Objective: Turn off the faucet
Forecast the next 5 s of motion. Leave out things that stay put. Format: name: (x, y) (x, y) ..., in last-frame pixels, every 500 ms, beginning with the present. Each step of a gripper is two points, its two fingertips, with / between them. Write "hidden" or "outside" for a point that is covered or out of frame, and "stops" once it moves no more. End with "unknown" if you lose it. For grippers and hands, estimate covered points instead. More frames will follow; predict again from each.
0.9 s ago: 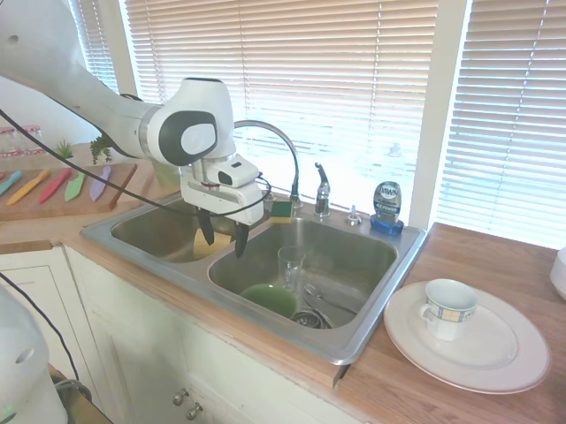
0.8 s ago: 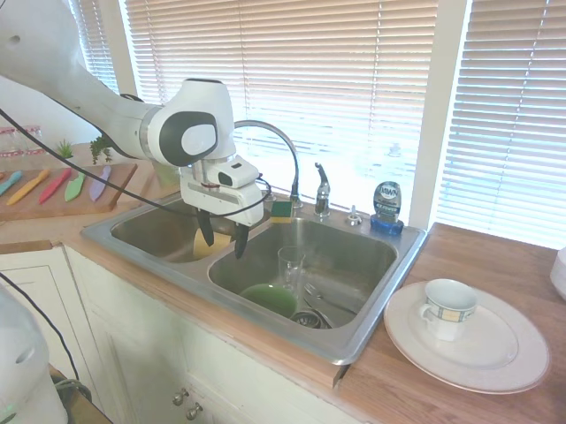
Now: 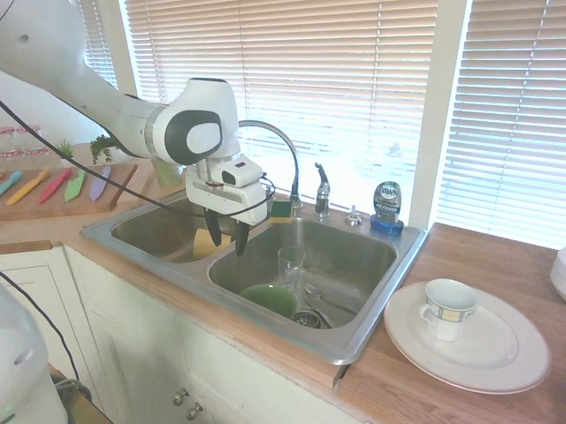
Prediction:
chrome faucet lever handle: (323, 180) (323, 180) (323, 180) (323, 180) (323, 180) (323, 180) (322, 181) (321, 184) (320, 188) stops
gripper: (241, 249)/(220, 239) (238, 247)/(227, 242) (248, 231)/(247, 230) (286, 200)/(286, 200) (306, 170)/(306, 170) (312, 150)/(312, 150) (315, 163)/(315, 163) (314, 168)/(314, 168) (317, 171)/(317, 171) (313, 178)/(313, 178) (297, 191)/(297, 191)

